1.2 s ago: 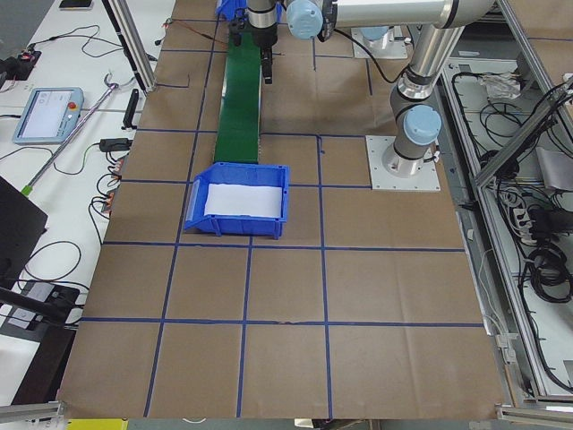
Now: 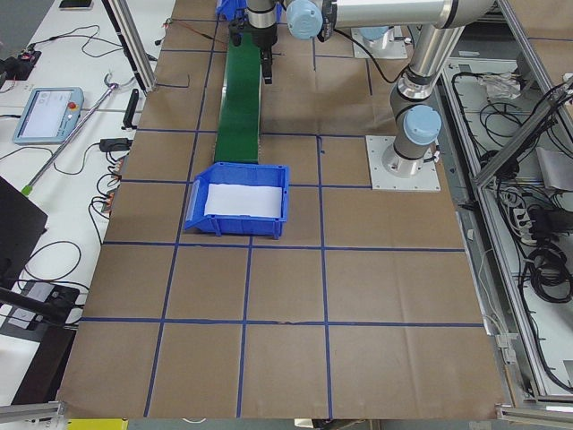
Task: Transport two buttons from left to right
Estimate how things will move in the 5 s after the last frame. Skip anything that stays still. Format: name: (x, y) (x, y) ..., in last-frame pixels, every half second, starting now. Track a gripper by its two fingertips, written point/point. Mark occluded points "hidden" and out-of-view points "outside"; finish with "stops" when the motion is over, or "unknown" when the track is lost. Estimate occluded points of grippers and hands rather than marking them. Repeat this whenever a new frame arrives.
robot's right gripper: (247, 3)/outside (246, 3)/outside outside outside outside outside outside stops

